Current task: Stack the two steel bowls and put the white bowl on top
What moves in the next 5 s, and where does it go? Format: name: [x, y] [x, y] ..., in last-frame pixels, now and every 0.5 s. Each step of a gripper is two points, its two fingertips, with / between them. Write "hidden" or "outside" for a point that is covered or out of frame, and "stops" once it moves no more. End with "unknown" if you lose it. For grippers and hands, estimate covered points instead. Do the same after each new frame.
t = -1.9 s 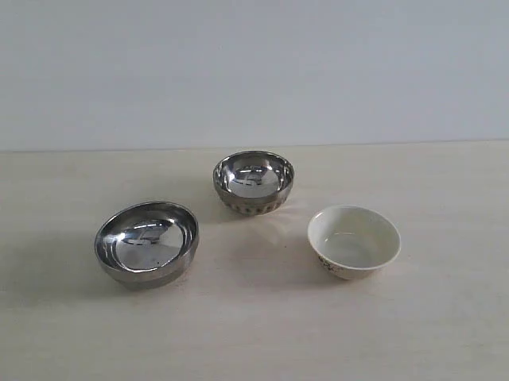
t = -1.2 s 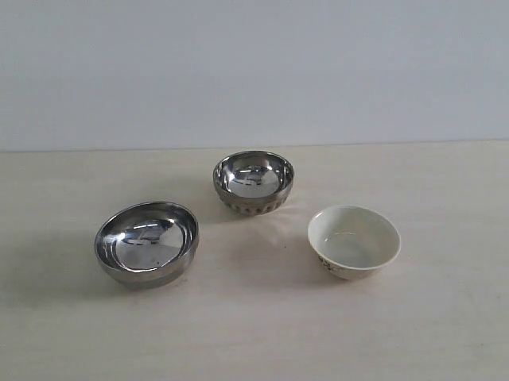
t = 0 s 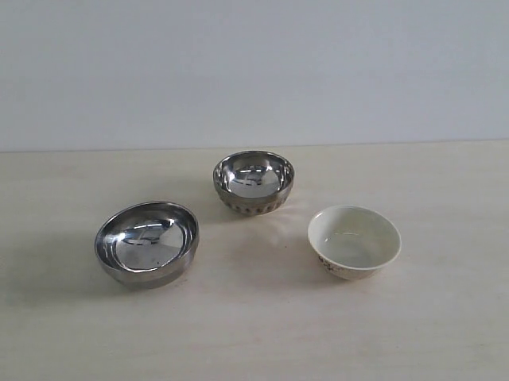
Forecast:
large smooth steel bowl: [147, 244] [147, 244] [147, 244] [147, 244] [147, 244] [147, 244] [147, 244] [142, 260] [174, 241] [201, 237] [224, 252]
robot's right gripper: outside outside [402, 161]/[417, 165] [197, 202]/[212, 200] [181, 212]/[219, 206] [179, 228]/[214, 223] [167, 248]/[203, 242] [183, 249]/[185, 249] [182, 209]/[183, 209] [260, 219]/[261, 219] [262, 235]/[263, 235]

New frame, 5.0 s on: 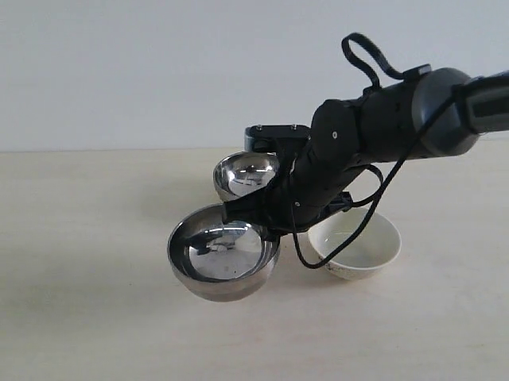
large smooth steel bowl: [224, 252] [233, 249] [242, 245] [242, 244] [242, 249] stops
robot's right gripper: [262, 235]/[263, 235] [273, 234]/[274, 234] [280, 231]/[281, 231] [278, 245]/[279, 245] [274, 243]/[284, 243] [264, 208]/[288, 207] [267, 144]/[290, 145] [271, 155]/[291, 155] [281, 187]/[300, 188] [283, 177]/[285, 177] [294, 141]/[296, 141]

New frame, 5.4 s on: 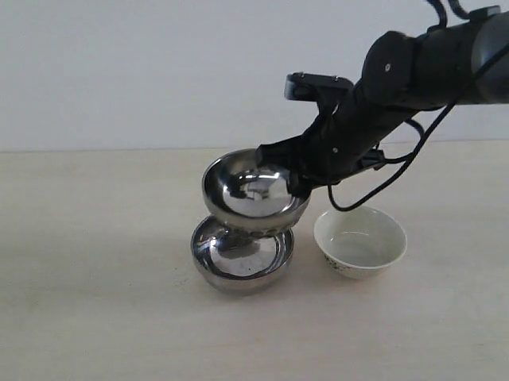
dimpled steel bowl: [255, 193] [234, 220] [235, 231] [234, 240] [234, 245] stops
white ceramic bowl: [360, 241] [360, 241] [360, 241] [360, 241] [360, 241] [360, 241] [360, 241] [360, 241] [360, 241] [357, 227] [324, 198]
robot's right gripper: [288, 190]/[290, 190] [267, 208]/[269, 208] [268, 223]/[270, 223] [257, 225]/[281, 223] [258, 227]/[282, 223] [322, 175]/[348, 175] [377, 202]/[404, 204] [378, 225]/[405, 227] [378, 245]/[400, 246] [387, 235]/[388, 235] [385, 174]/[385, 174]

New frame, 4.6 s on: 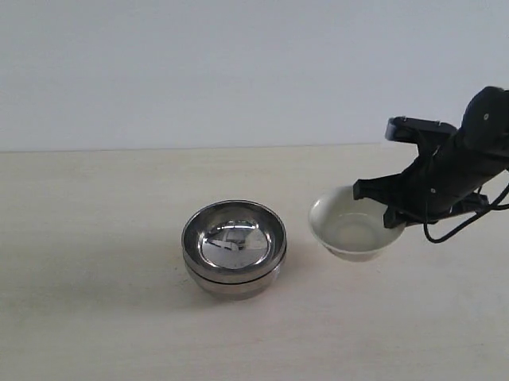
white ceramic bowl: [356, 223] [317, 192] [276, 182] [243, 204] [228, 228] [232, 240] stops
robot's right gripper: [387, 225]/[388, 225] [374, 170]/[374, 170] [304, 181]/[304, 181] [277, 209]/[278, 209] [260, 224]/[260, 224] [243, 226]/[276, 230] [246, 216]/[279, 217] [254, 205]/[288, 205] [344, 232]/[344, 232] [466, 308]/[466, 308] [466, 348]/[466, 348]

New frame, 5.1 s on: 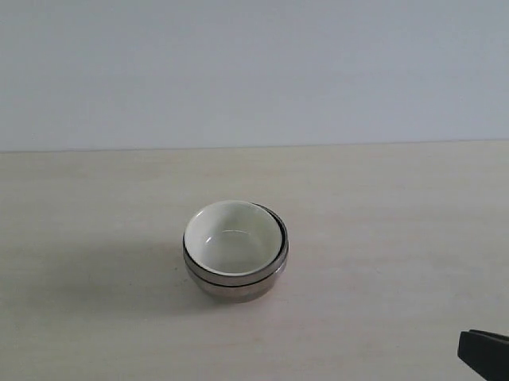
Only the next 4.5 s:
robot's right gripper: [466, 348]/[466, 348] outside outside outside outside stops

